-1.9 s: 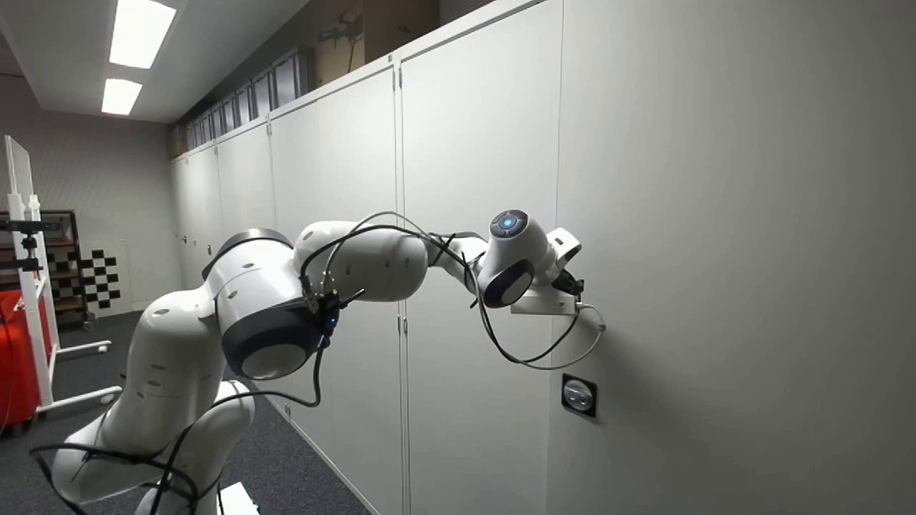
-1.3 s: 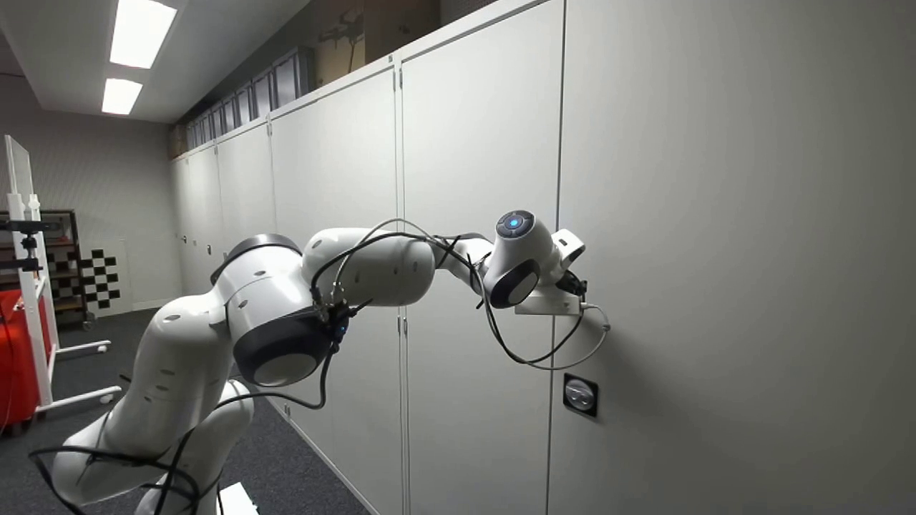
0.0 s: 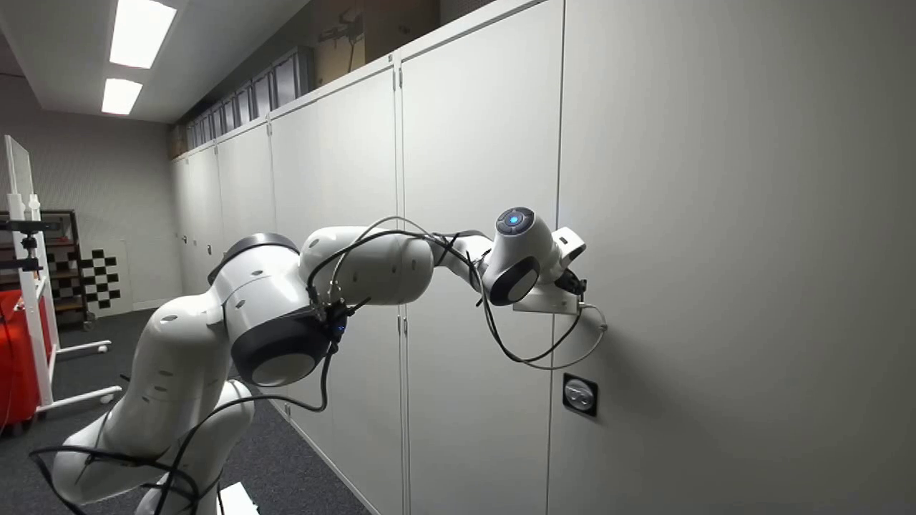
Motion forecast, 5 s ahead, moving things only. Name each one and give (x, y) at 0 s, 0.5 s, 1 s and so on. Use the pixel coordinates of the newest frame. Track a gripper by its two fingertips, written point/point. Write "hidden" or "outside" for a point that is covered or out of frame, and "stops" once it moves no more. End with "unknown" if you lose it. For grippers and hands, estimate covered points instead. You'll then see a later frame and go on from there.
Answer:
gripper: (570, 302)/(570, 302) (570, 302)/(570, 302) (570, 302)/(570, 302) (576, 306)/(565, 305) (578, 317)/(548, 315) (572, 337)/(535, 331) (567, 367)/(531, 351) (563, 385)/(532, 357) (553, 384)/(528, 350) (544, 380)/(522, 345) (542, 379)/(522, 343)

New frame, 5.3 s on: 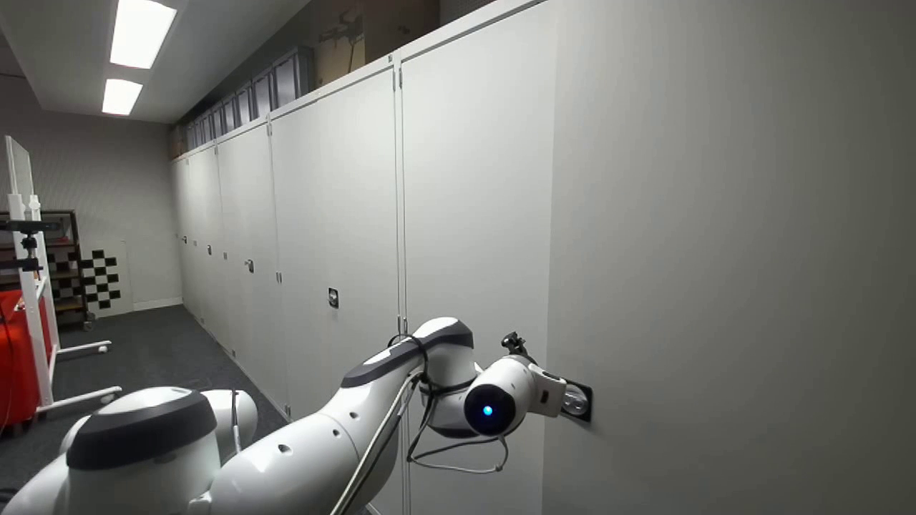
gripper: (542, 381)/(522, 346) (542, 381)/(522, 346) (542, 381)/(522, 346) (542, 381)/(522, 346) (542, 383)/(523, 348) (547, 395)/(529, 358) (558, 401)/(546, 362) (573, 409)/(568, 369) (566, 414)/(568, 375) (556, 415)/(559, 378) (555, 425)/(555, 387)

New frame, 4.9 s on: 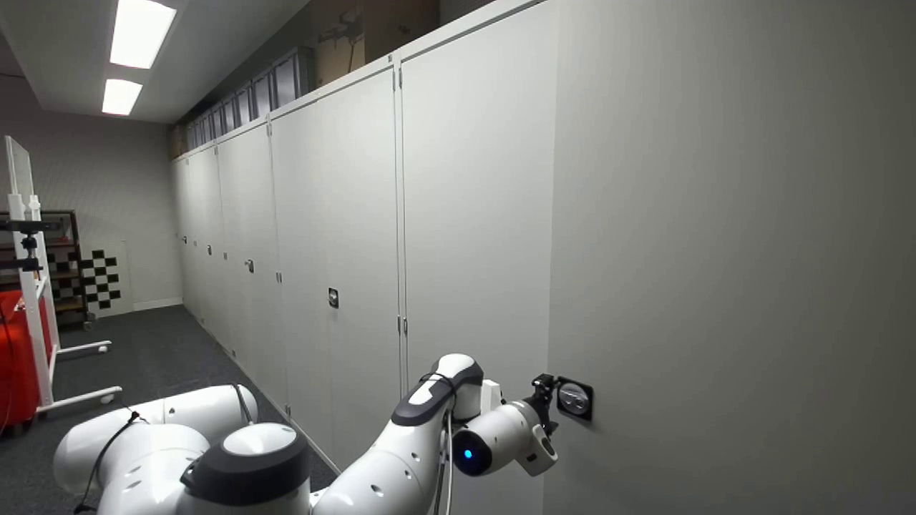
gripper: (555, 424)/(556, 387) (556, 420)/(557, 383) (558, 417)/(562, 381) (554, 419)/(558, 384) (564, 421)/(566, 385) (564, 428)/(565, 391) (566, 427)/(566, 392) (571, 424)/(570, 391) (573, 413)/(572, 390) (574, 402)/(573, 390) (574, 402)/(572, 390)

